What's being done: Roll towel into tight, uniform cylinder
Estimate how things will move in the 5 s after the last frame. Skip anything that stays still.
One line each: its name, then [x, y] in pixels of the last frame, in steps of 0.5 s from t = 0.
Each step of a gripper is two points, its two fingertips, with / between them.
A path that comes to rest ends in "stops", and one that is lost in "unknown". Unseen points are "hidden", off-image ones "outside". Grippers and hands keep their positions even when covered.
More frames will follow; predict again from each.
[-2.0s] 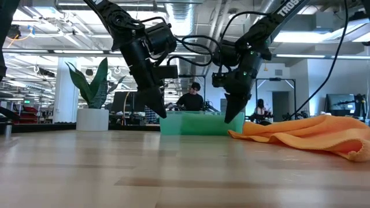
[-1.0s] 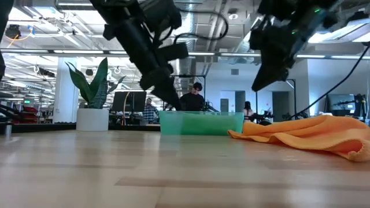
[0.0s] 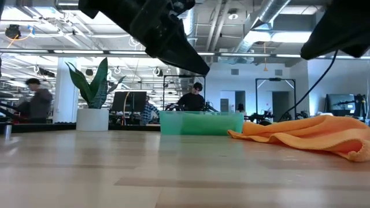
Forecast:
orange towel: [317, 135] [317, 135] [317, 135] [317, 135] [317, 135] [318, 135] [313, 142] [310, 141] [308, 140] [308, 140] [297, 142]
left gripper: [205, 75]/[209, 71] [184, 93]/[188, 90] [184, 94]/[188, 91] [185, 94]/[189, 91] [175, 98]/[180, 95] [171, 97]/[176, 94] [188, 89]/[193, 86] [188, 114]/[193, 108] [189, 135]/[195, 127] [196, 140]/[202, 132] [190, 140]/[195, 136]
right gripper: [305, 60]/[301, 55] [314, 84]/[309, 80] [327, 138]/[320, 135] [314, 138]/[307, 135] [294, 135]/[282, 135] [299, 145]/[287, 146] [292, 155]/[283, 151] [299, 119]/[291, 115] [305, 91]/[298, 86] [301, 92]/[294, 88] [300, 93]/[293, 88]

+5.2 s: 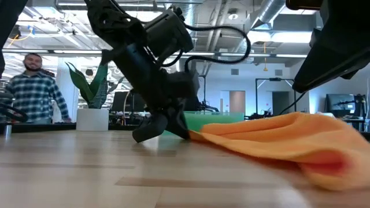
orange towel: [292, 142] [257, 142] [225, 143] [211, 142] [206, 143] [194, 144] [196, 144] [201, 138] [203, 137] stops
left gripper: [187, 139]/[190, 137] [147, 127]/[151, 125] [102, 139]/[107, 136] [86, 141]/[90, 139] [73, 143]/[78, 141] [55, 148]/[62, 145] [66, 145]/[73, 142] [90, 138]/[96, 135] [98, 136]/[103, 133] [99, 136]/[105, 133] [101, 133]/[106, 130]
right gripper: [300, 93]/[293, 88] [300, 94]/[292, 88] [267, 87]/[261, 81] [242, 78]/[237, 73] [206, 44]/[205, 16] [205, 53]/[208, 16] [237, 144]/[231, 135] [257, 133]/[252, 129] [281, 130]/[275, 125] [307, 133]/[299, 125] [324, 135]/[316, 126]

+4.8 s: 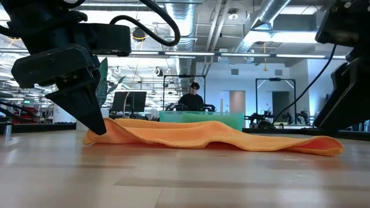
orange towel: [203, 137] [205, 136] [206, 135] [205, 120] [199, 74] [193, 68] [191, 70] [188, 73] [188, 101] [182, 120] [167, 120]
left gripper: [100, 135]/[106, 132] [102, 129]/[107, 126] [103, 122]/[108, 119] [105, 85]/[111, 82] [111, 14]/[116, 12] outside outside [116, 18]/[119, 17] [52, 55]/[57, 54] [25, 68]/[32, 66] [57, 87]/[63, 85]
right gripper: [324, 135]/[315, 125] [324, 135]/[317, 128] [324, 135]/[318, 131] [315, 105]/[311, 102] [303, 29]/[299, 26] [275, 7]/[271, 5] [268, 18]/[264, 16] [261, 29]/[257, 27] [308, 64]/[302, 61] [334, 124]/[325, 120] [269, 105]/[263, 103]

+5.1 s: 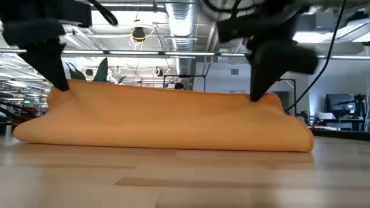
orange towel: [164, 120] [165, 124] [167, 129] [171, 134] [173, 138] [173, 139] [173, 139] [172, 139] [166, 138] stops
left gripper: [63, 91]/[69, 89] [78, 95]/[83, 93] [85, 95]/[89, 94] [79, 91]/[83, 90] [77, 90]/[81, 89] [89, 105]/[94, 103] [100, 120]/[107, 117] [110, 132]/[117, 129] [141, 113]/[146, 110] [174, 116]/[182, 114] [195, 145]/[209, 142]
right gripper: [256, 102]/[251, 99] [255, 116]/[251, 114] [254, 125]/[250, 124] [252, 126]/[248, 125] [250, 126]/[246, 124] [248, 118]/[243, 116] [245, 111]/[241, 107] [239, 99]/[234, 95] [239, 79]/[235, 75] [248, 73]/[243, 69] [250, 73]/[245, 69]

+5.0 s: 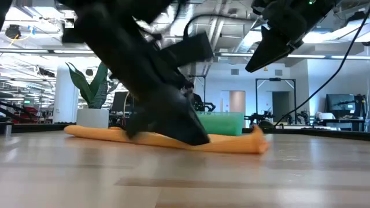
orange towel: [165, 140] [158, 150] [158, 150] [157, 155] [156, 160] [155, 165] [154, 166] [151, 167] [141, 164] [124, 154] [124, 154]
left gripper: [195, 145]/[209, 142] [69, 91]/[88, 94] [80, 63]/[90, 60] [108, 87]/[117, 85] [136, 112]/[144, 110] [165, 136]/[171, 135] [141, 124]/[149, 123] [122, 120]/[130, 118] [124, 139]/[131, 135] [140, 130]/[146, 127] outside
right gripper: [250, 73]/[245, 69] [250, 73]/[245, 69] [250, 73]/[245, 69] [249, 73]/[244, 68] [249, 72]/[244, 67] [249, 71]/[243, 66] [250, 61]/[245, 55] [250, 53]/[246, 45] [248, 52]/[244, 44] [248, 52]/[243, 43] outside

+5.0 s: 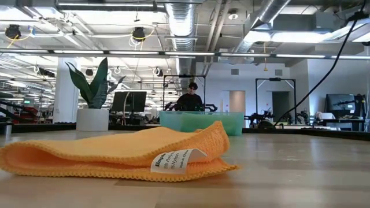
orange towel: [124, 154] [124, 154] [124, 154] [124, 154] [126, 154] [129, 153] [132, 153] [139, 152] [149, 150] [142, 84] [119, 87]
left gripper: outside outside outside [36, 94]/[42, 91] [46, 129]/[60, 122] [38, 146]/[70, 130] [31, 162]/[80, 137] [36, 160]/[75, 140] [51, 147]/[58, 140] outside outside
right gripper: outside outside outside [223, 45]/[218, 40] [185, 102]/[176, 90] [195, 140]/[183, 118] [205, 178]/[191, 146] [215, 191]/[202, 162] [224, 187]/[215, 171] outside outside

